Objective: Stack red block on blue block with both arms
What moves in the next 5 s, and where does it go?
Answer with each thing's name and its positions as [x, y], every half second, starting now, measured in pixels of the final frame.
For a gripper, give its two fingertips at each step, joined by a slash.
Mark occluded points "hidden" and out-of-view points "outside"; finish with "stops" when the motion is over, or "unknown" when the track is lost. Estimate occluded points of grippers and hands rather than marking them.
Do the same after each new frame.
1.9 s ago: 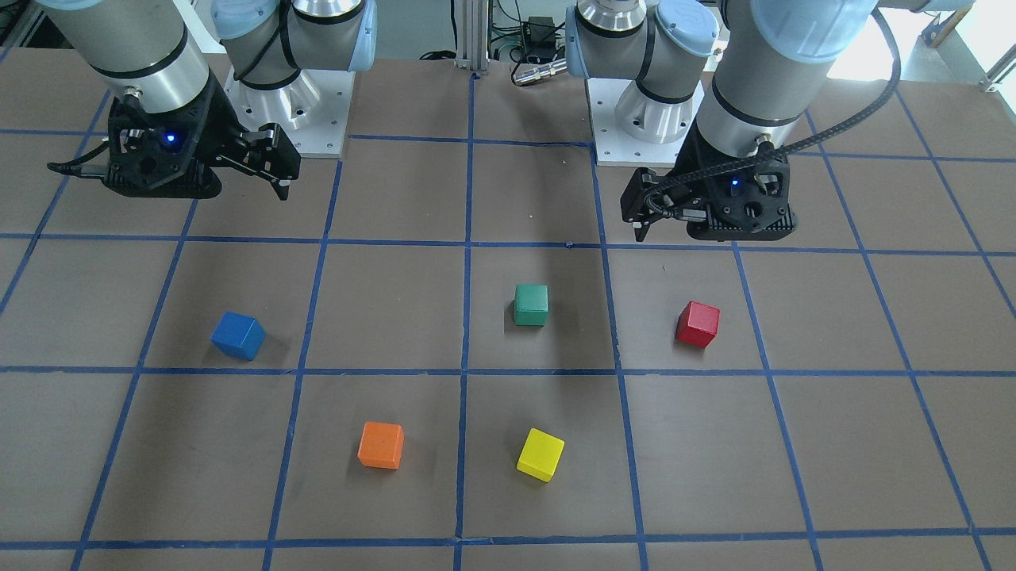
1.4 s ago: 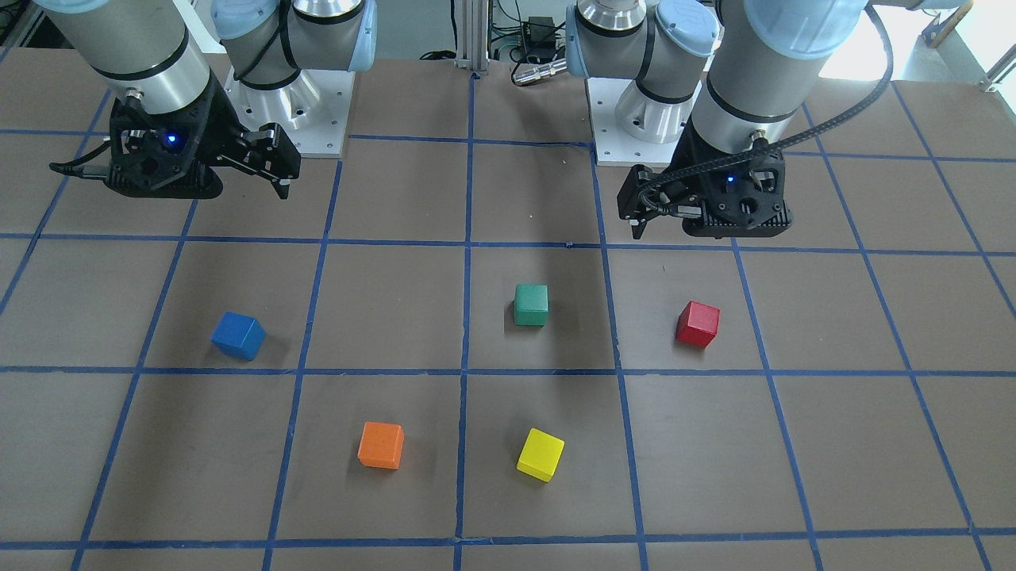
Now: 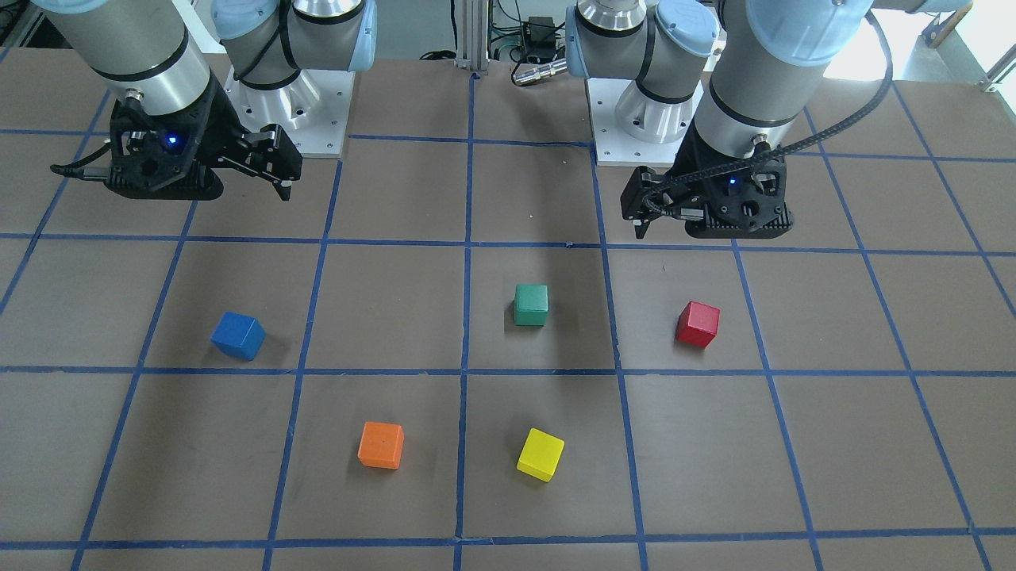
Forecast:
robot's left gripper: [714, 232]/[641, 233] [712, 233]/[640, 234] [711, 231]/[639, 232] [709, 232]/[637, 233] [712, 235]/[640, 235] [745, 257]/[678, 257] [742, 291]/[682, 285] [742, 301]/[687, 288] [732, 307]/[680, 291] [727, 319]/[677, 302] [730, 322]/[699, 313]

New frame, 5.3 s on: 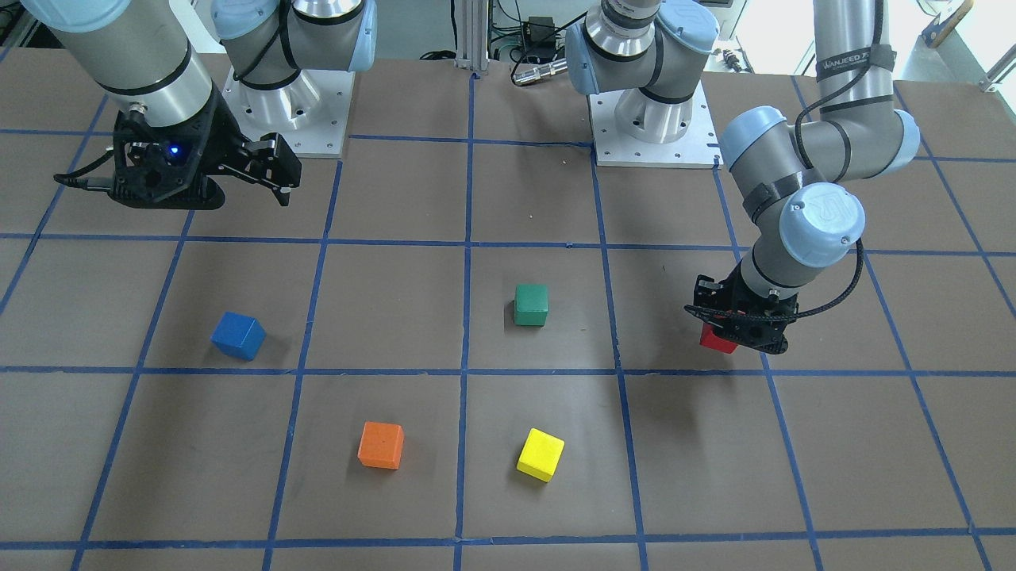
red block: [719, 332] [662, 330] [605, 329] [547, 328] [503, 330] [467, 334] [454, 341] stops
robot's left gripper: [738, 324]/[707, 315] [726, 329]/[690, 320] [647, 322]/[611, 317] [568, 318]/[533, 315] [516, 323]/[482, 321] [488, 328]/[455, 327] [488, 331]/[443, 328] [519, 323]/[459, 320] [593, 304]/[527, 302] [690, 283]/[618, 279] [740, 278]/[667, 268]
robot's right gripper: [284, 200]/[208, 199] [284, 200]/[207, 198] [284, 198]/[207, 197] [284, 199]/[208, 197] [284, 199]/[208, 197] [284, 199]/[209, 197] [284, 200]/[208, 198] [285, 200]/[209, 198] [290, 209]/[215, 204] [313, 234]/[240, 230] [371, 267]/[300, 267]

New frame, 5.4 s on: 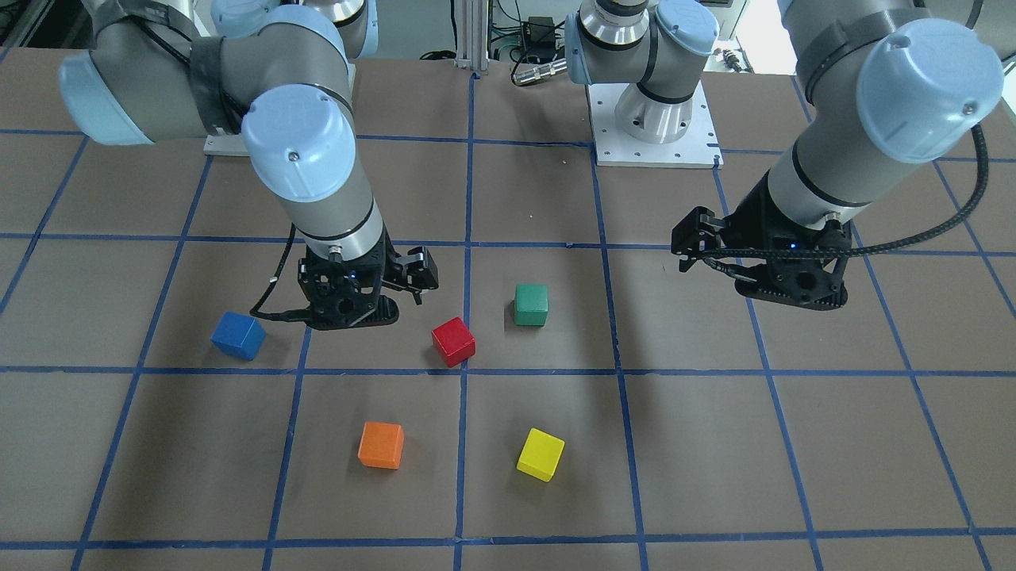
red block: [454, 341] [454, 341] [454, 341] [454, 341] [454, 341] [454, 340] [454, 338] [406, 330] [330, 318] [270, 316] [219, 319]
robot's right gripper: [414, 296]/[347, 302] [451, 318]/[389, 331] [476, 331]/[418, 347] [488, 337]/[433, 355] [486, 332]/[433, 350] [477, 334]/[442, 346] [475, 338]/[444, 348] [448, 331]/[414, 340] [362, 314]/[322, 319] [273, 315]/[231, 314] [242, 320]/[203, 315]

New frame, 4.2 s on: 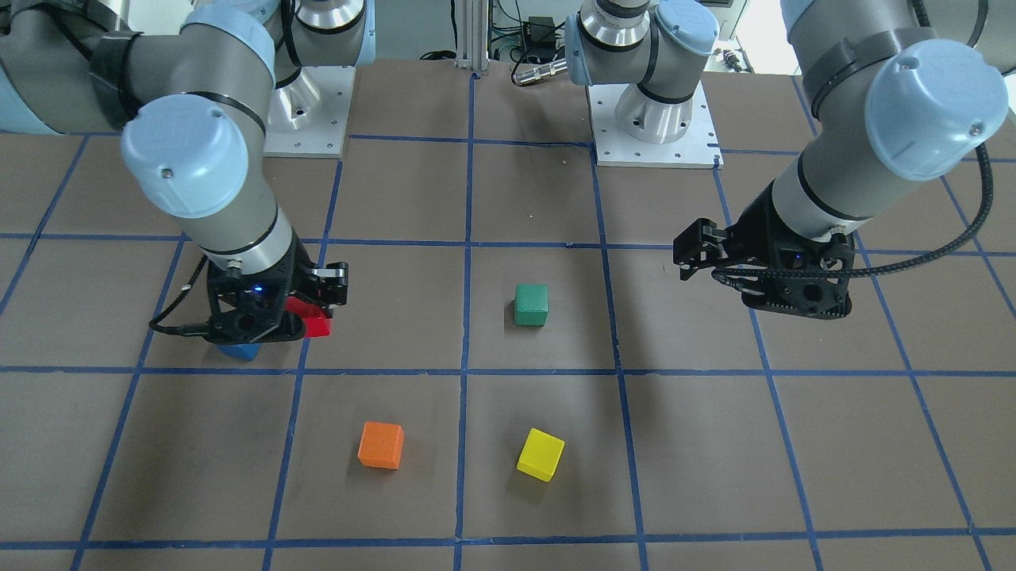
red block: [306, 314] [254, 317] [215, 322] [208, 328] [213, 324] [219, 321] stops
robot's left gripper: [756, 283]/[685, 273] [751, 285]/[681, 276] [747, 283]/[677, 276] [744, 284]/[675, 276] [741, 285]/[672, 277] [740, 285]/[671, 277] [740, 287]/[672, 280] [740, 288]/[671, 281] [741, 286]/[672, 281] [718, 281]/[648, 282] [688, 277]/[618, 278]
robot's right gripper: [329, 311]/[288, 314] [258, 317]/[217, 315] [236, 320]/[198, 315] [231, 333]/[195, 326] [235, 333]/[201, 325] [241, 324]/[207, 315] [242, 323]/[209, 315] [246, 325]/[199, 313] [233, 324]/[171, 308] [213, 303]/[141, 288] [242, 254]/[158, 244]

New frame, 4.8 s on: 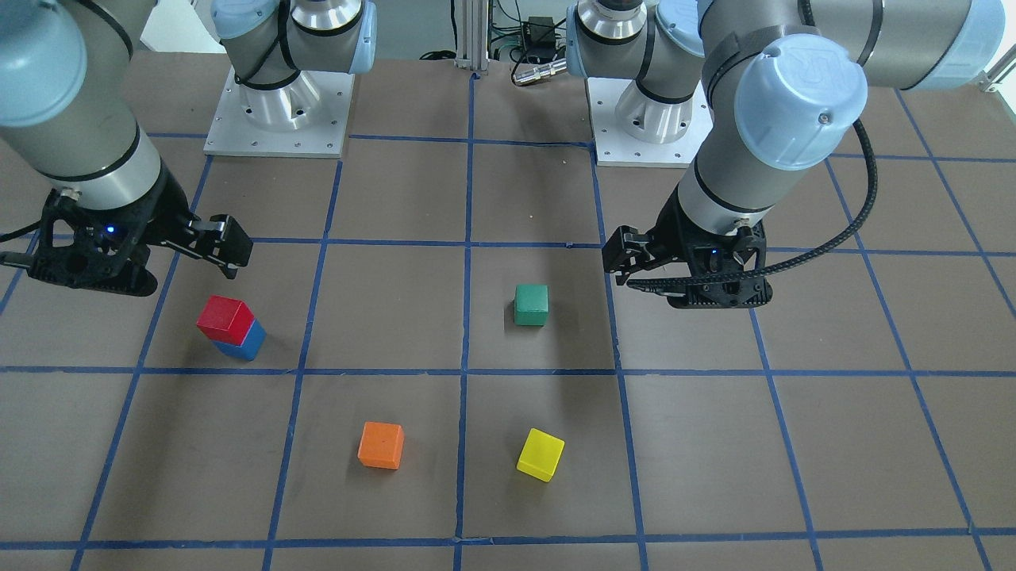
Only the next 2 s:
robot's left gripper: [692, 276]/[622, 278] [690, 275]/[620, 276] [697, 250]/[626, 248] [707, 223]/[633, 222] [710, 218]/[635, 217]
robot's right gripper: [232, 273]/[150, 261] [268, 233]/[186, 227] [291, 226]/[212, 222] [290, 222]/[212, 218] [289, 217]/[209, 213]

